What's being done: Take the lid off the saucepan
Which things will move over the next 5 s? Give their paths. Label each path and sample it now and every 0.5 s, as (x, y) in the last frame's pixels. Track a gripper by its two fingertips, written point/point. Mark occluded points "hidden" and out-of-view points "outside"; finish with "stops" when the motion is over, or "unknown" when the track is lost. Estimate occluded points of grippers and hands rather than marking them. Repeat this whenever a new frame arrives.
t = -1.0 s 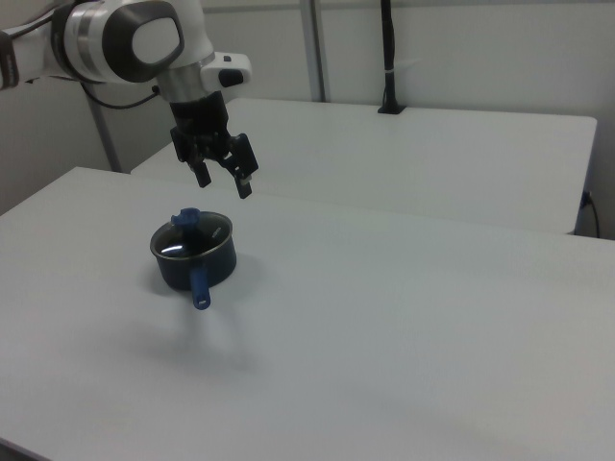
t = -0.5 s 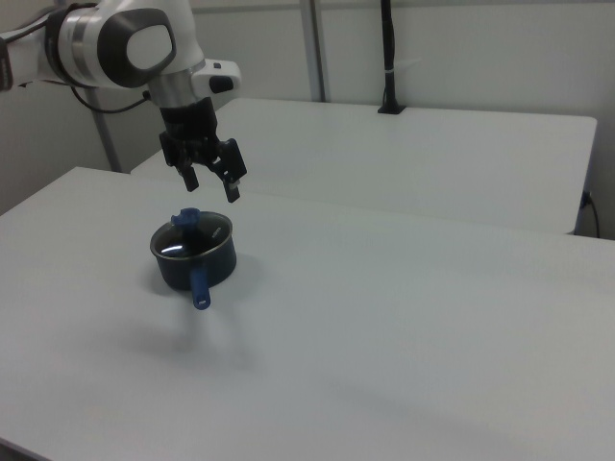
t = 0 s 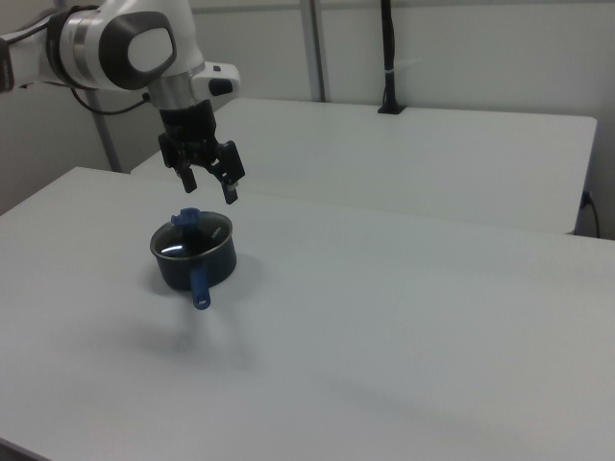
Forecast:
glass lid with blue knob: (191, 233) (191, 233) (191, 233) (191, 231) (193, 216) (195, 200) (264, 232) (273, 278) (280, 324) (280, 330) (279, 334)
gripper: (230, 201)/(193, 191) (212, 210)/(179, 202) (204, 216)/(172, 208) (196, 222)/(172, 217) (196, 222)/(175, 218) (198, 190)/(177, 185) (268, 215)/(243, 210) (306, 281)/(281, 276) (291, 314)/(264, 309) (288, 320)/(261, 315) (290, 328)/(257, 321)

